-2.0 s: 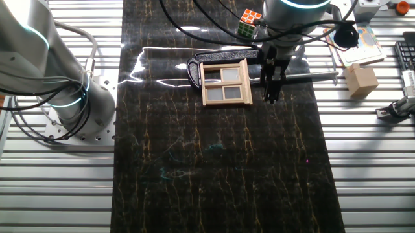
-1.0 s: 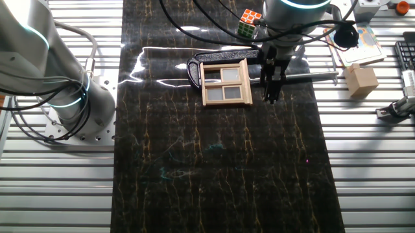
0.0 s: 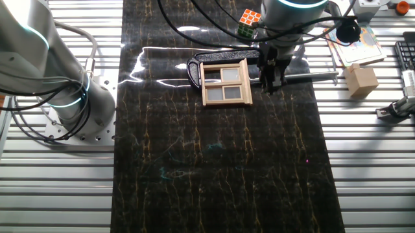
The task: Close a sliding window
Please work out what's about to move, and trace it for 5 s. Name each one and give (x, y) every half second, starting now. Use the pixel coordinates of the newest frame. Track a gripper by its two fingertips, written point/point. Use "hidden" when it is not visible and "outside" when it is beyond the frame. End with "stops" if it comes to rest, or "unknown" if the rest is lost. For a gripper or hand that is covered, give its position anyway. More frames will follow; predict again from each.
black robot gripper: (270, 95)/(264, 91) (270, 89)/(263, 86) (271, 89)/(263, 86) (271, 89)/(263, 86) (274, 77)/(267, 74) (273, 80)/(266, 76) (273, 80)/(266, 77) (273, 80)/(266, 77) (273, 80)/(266, 77) (274, 80)/(266, 77) (265, 79)/(259, 76)

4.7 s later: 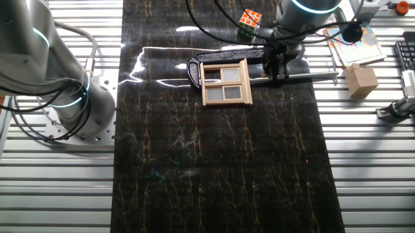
black robot gripper: (274, 80)/(267, 77) (260, 78)/(254, 75) (246, 75)/(242, 72) (237, 74)/(233, 71) (234, 75)/(231, 72) (231, 77)/(228, 73) (229, 77)/(226, 73) (228, 78)/(225, 74) stops

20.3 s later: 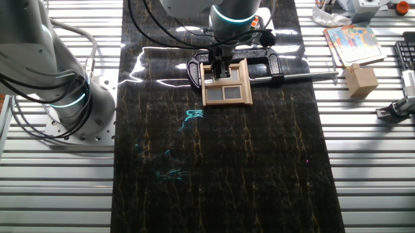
black robot gripper: (218, 78)/(216, 74) (219, 78)/(216, 74) (220, 78)/(217, 74) (221, 78)/(217, 74) (220, 78)/(216, 74) (220, 78)/(216, 74) (223, 78)/(219, 74) (231, 77)/(226, 74) (236, 77)/(231, 74) (239, 78)/(234, 74) (241, 78)/(236, 74)

